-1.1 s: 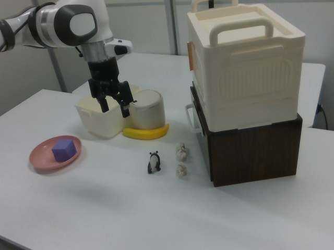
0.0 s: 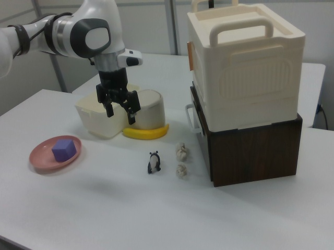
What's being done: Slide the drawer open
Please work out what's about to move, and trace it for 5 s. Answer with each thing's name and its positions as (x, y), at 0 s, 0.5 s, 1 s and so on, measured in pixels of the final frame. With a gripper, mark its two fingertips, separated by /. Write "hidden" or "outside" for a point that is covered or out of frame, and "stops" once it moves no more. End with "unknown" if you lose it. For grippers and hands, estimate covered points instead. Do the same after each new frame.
gripper: (133, 124)/(113, 117) (141, 119)/(120, 114) (174, 125)/(150, 126) (197, 129)/(176, 131) (201, 127)/(182, 130) (198, 130)/(188, 132) (191, 134)/(180, 136) (189, 119)/(178, 121) (191, 120)/(181, 124) (197, 122)/(186, 126) (201, 123)/(190, 128)

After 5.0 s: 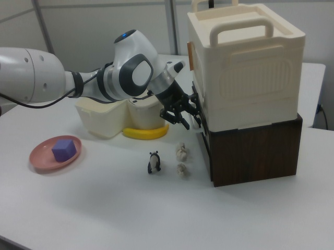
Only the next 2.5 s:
wooden drawer with white handle: (231, 120) (221, 121) (210, 123) (200, 124) (194, 125) (188, 126)
gripper: (201, 123)/(190, 128) (197, 129)/(189, 132) (183, 129)/(177, 132) (159, 132)/(153, 135) (146, 120)/(126, 123) (137, 120)/(119, 116)

